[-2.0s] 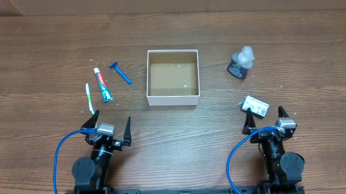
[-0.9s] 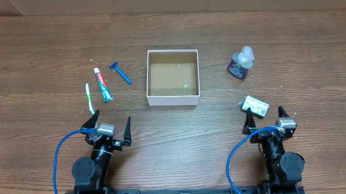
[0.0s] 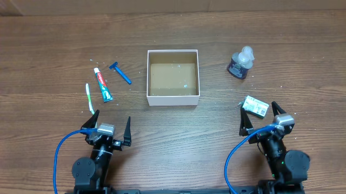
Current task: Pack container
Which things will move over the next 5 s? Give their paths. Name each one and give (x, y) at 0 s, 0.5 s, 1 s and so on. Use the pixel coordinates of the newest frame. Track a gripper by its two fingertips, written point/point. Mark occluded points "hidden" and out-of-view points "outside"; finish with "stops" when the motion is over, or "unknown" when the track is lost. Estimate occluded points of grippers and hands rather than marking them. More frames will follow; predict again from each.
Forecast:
soap pump bottle with dark label: (241, 63) (241, 63) (241, 63) (241, 63) (241, 63) (241, 63) (242, 63) (239, 57) (207, 52) (175, 51) (164, 58)
robot's right gripper: (243, 109)/(272, 103) (238, 62)/(265, 58) (243, 48)/(270, 46) (243, 41)/(269, 41) (237, 49)/(260, 50) (237, 51)/(256, 52) (243, 51)/(249, 51) (246, 52)/(250, 52) (201, 38)/(205, 35) (169, 37)/(173, 33) (159, 48)/(162, 45)

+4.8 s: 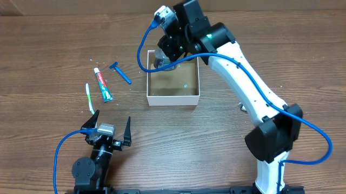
soap pump bottle with dark label: (165, 57) (162, 58) (159, 60) stops
robot's right gripper: (161, 46)/(164, 43) (157, 47)/(160, 44) (155, 51)/(158, 48) (146, 51)/(162, 38) (210, 35)/(239, 35) (239, 62)/(265, 69) (242, 73)/(269, 80) (254, 73)/(281, 83) (243, 94)/(265, 108) (246, 92)/(260, 112) (250, 98)/(256, 119)

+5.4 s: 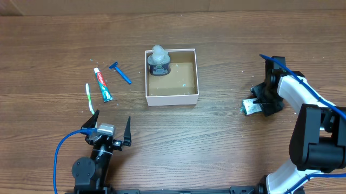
green and white soap packet: (255, 106) (251, 108) (251, 107) (252, 105) (249, 95) (233, 60) (212, 64) (191, 68) (178, 70) stops
robot's right gripper: (257, 97)/(266, 112) (246, 102)/(258, 116) (249, 96)/(259, 105) (245, 101)/(263, 108) (247, 99)/(258, 104) (214, 54)/(225, 54) (177, 65)/(188, 62) (174, 68)/(185, 66) (170, 67)/(188, 64) (172, 63)/(192, 60) (172, 64)/(189, 61)

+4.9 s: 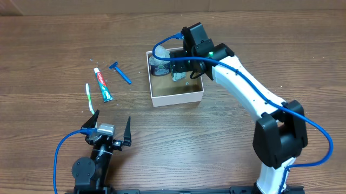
robot's left gripper: (99, 111)/(128, 117) (99, 111)/(128, 117) (99, 111)/(128, 117) (99, 111)/(128, 117) (99, 111)/(128, 117) (99, 111)/(128, 117) (99, 111)/(128, 117) (99, 111)/(128, 117) (100, 109)/(130, 116) (102, 95)/(131, 101) (113, 86)/(137, 86)
robot's right gripper: (172, 63)/(190, 61) (171, 66)/(188, 63) (174, 62)/(192, 59) (177, 51)/(198, 48) (216, 49)/(239, 53) (215, 80)/(236, 85) (200, 89)/(221, 91) (230, 62)/(255, 69) (250, 60)/(275, 69) stops

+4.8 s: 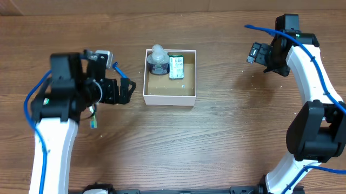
green and white toothbrush: (91, 106) (91, 106) (91, 106) (91, 106) (91, 104) (91, 88) (139, 48) (171, 75) (176, 82) stops
robot's left gripper: (108, 82)/(134, 85) (101, 98)/(123, 88) (79, 110)/(100, 97) (83, 116)/(101, 105) (92, 109)/(92, 109) (85, 89)/(86, 89) (150, 49)/(151, 49) (173, 76)/(173, 77) (170, 82)/(170, 83) (166, 79)/(166, 80) (167, 77)/(167, 78)

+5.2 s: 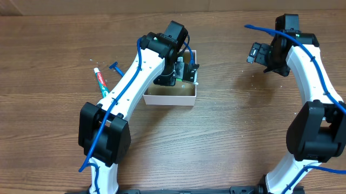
green and white toothbrush: (175, 80) (168, 88) stops
Colgate toothpaste tube: (103, 85) (103, 85) (103, 85) (103, 85) (103, 85) (103, 85) (103, 86) (102, 87) (98, 58) (159, 61) (165, 82)
robot's left gripper: (168, 77)/(168, 77) (169, 72)/(168, 83) (161, 46)/(182, 67) (69, 60)/(97, 50) (82, 81)/(105, 72) (91, 95)/(114, 87) (96, 88)/(108, 84) (100, 88)/(104, 87) (100, 57)/(104, 56) (166, 59)/(169, 62) (163, 58)/(172, 73)

